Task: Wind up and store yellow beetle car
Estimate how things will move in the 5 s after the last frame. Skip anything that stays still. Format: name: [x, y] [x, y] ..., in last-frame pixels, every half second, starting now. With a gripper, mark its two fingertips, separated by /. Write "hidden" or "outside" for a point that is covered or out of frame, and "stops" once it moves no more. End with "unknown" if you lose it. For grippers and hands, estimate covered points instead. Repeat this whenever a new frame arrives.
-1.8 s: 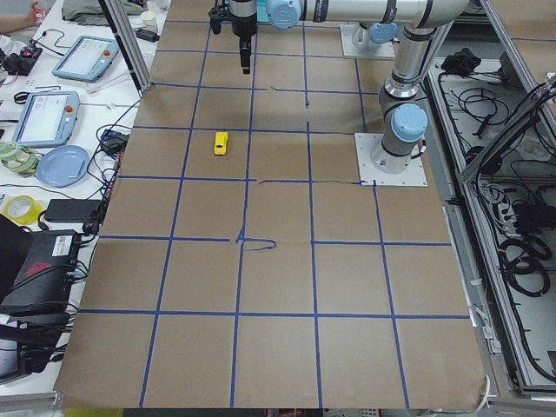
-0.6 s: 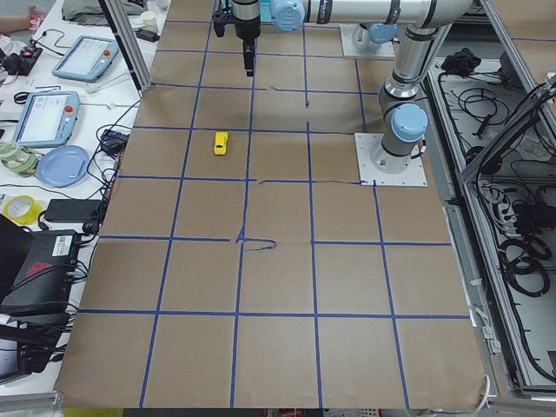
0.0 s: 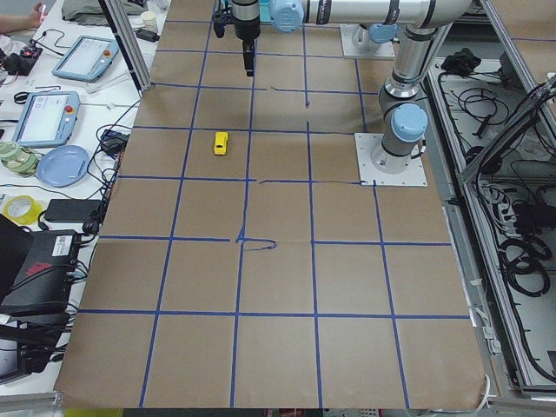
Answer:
robot's left gripper: [251, 76]/[251, 58] [251, 80]/[251, 62] [253, 85]/[251, 67] [248, 78]/[247, 60] [244, 80]/[235, 63] [248, 90]/[228, 80] [244, 106]/[222, 102] [237, 124]/[215, 122] [231, 132]/[210, 130] [230, 135]/[209, 134] [231, 137]/[211, 136]

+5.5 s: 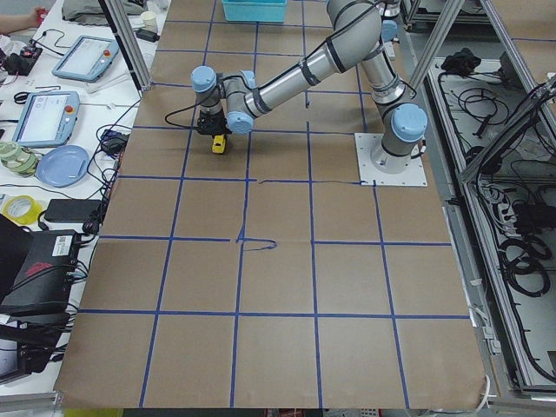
yellow toy beetle car: [219, 142] [216, 137] [216, 139] [216, 142] [216, 145] [216, 151] [215, 157] [216, 160] [217, 163] [218, 160] [223, 134]
robot's left gripper: [226, 138]/[215, 137] [222, 131]/[212, 130] [220, 127]/[210, 126] [220, 130]/[211, 130] [223, 137]/[213, 137] [222, 146]/[212, 145] [222, 151]/[212, 150] [222, 154]/[212, 153] [223, 156]/[213, 155] [223, 158]/[213, 158] [228, 152]/[205, 150]

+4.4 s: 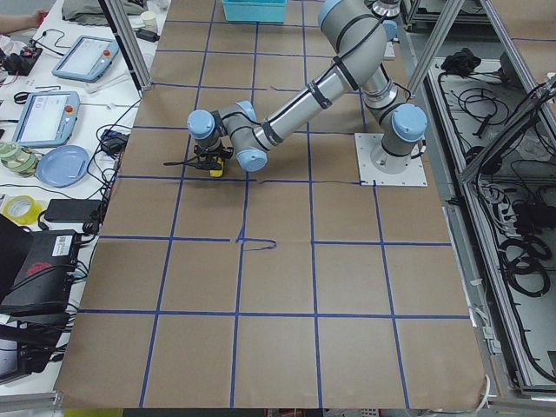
yellow toy beetle car: [217, 165] [222, 139] [227, 105] [233, 66] [235, 50] [236, 35] stops
robot's left gripper: [224, 159]/[213, 158] [228, 154]/[205, 152] [229, 140]/[207, 132] [231, 98]/[215, 83] [245, 72]/[237, 55] [246, 73]/[244, 56] [247, 70]/[247, 53] [255, 69]/[256, 51] [257, 72]/[258, 54] stops
robot's right gripper: outside outside outside outside outside outside [256, 11]/outside [267, 23]/[252, 18] [261, 21]/[243, 21] [252, 22]/[235, 24] [245, 26]/[228, 25]

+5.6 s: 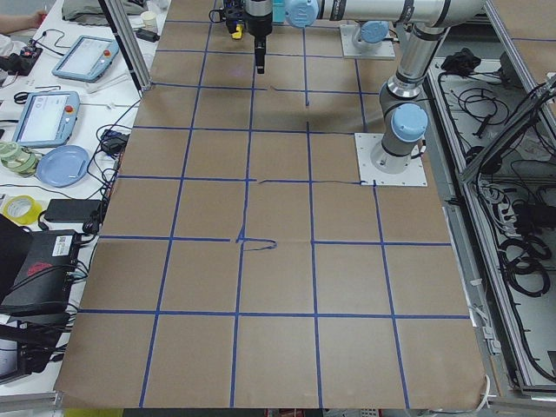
robot's right gripper: [246, 31]/[230, 30] [243, 33]/[233, 32] [241, 28]/[233, 28] [243, 12]/[235, 11] outside outside outside outside outside/[252, 0] [261, 3]/[253, 4] [264, 1]/[250, 3]

